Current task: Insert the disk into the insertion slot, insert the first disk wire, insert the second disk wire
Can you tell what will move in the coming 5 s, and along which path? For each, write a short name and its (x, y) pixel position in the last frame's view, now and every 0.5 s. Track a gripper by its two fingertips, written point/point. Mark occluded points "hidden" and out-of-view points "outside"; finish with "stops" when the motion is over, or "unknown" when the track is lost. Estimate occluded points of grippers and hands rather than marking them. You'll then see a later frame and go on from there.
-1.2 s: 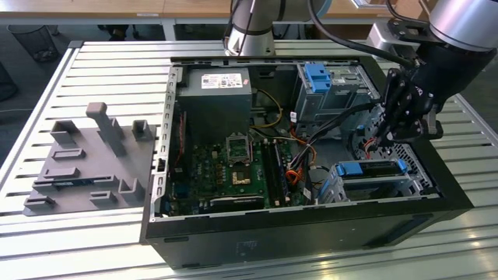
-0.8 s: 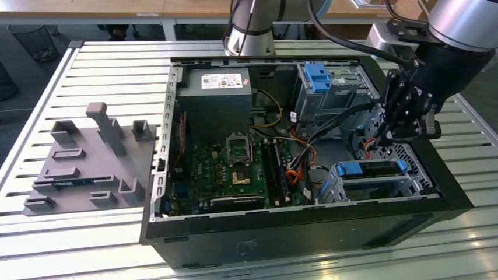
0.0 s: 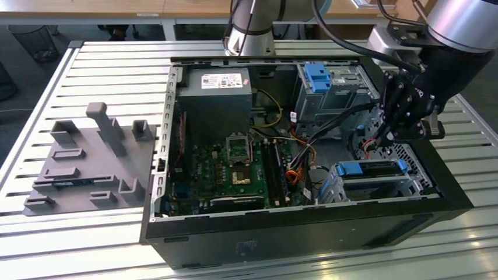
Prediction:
gripper: (381, 140)/(383, 143) (381, 140)/(384, 144) (382, 140)/(384, 144) (382, 141)/(384, 145) (382, 143)/(385, 147) (383, 146)/(385, 150) (382, 147)/(385, 151) (382, 149)/(385, 153) (383, 152)/(386, 156) stops

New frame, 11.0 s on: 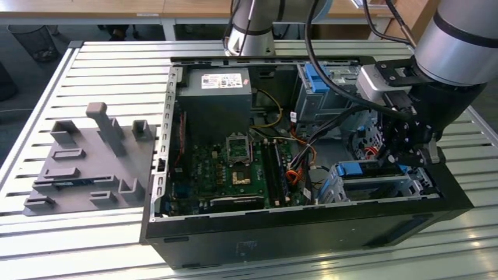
gripper: (383, 160)/(386, 164) (383, 160)/(385, 164) (383, 160)/(385, 165) (383, 157)/(387, 165) (384, 155)/(389, 163) (387, 158)/(388, 158) (389, 156)/(389, 157) stops

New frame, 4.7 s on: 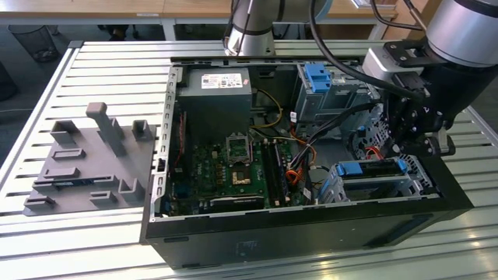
gripper: (389, 153)/(389, 154) (386, 153)/(386, 154) (382, 153)/(382, 153) (379, 151)/(379, 151) (374, 149)/(374, 149) (370, 145)/(370, 145) (365, 142)/(366, 143) (361, 140)/(361, 140) (360, 136)/(360, 136) (360, 132)/(360, 132) (358, 129)/(359, 130)

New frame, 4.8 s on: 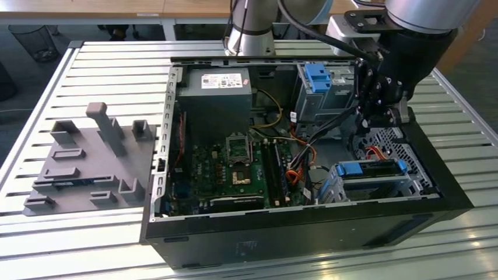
gripper: (359, 130)/(359, 131) (357, 129)/(358, 130) (356, 130)/(357, 133) (356, 130)/(357, 134) (356, 128)/(358, 132) (356, 127)/(358, 131) (354, 124)/(359, 134) (355, 128)/(360, 138) stops

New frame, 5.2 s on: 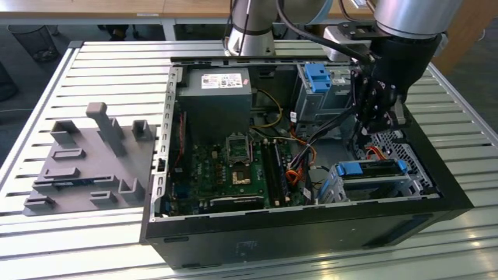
black disk wire with blue connector: (352, 142) (352, 143) (352, 143) (352, 144) (353, 145) (353, 146) (354, 147) (354, 148) (355, 149) stops
gripper: (359, 138)/(360, 140) (358, 137)/(359, 139) (359, 140)/(360, 142) (360, 142)/(361, 145) (359, 140)/(360, 142) (360, 143)/(361, 145) (361, 146)/(363, 148) (363, 149)/(364, 152) (363, 149)/(364, 152) (364, 153)/(366, 156) (365, 155)/(366, 157)

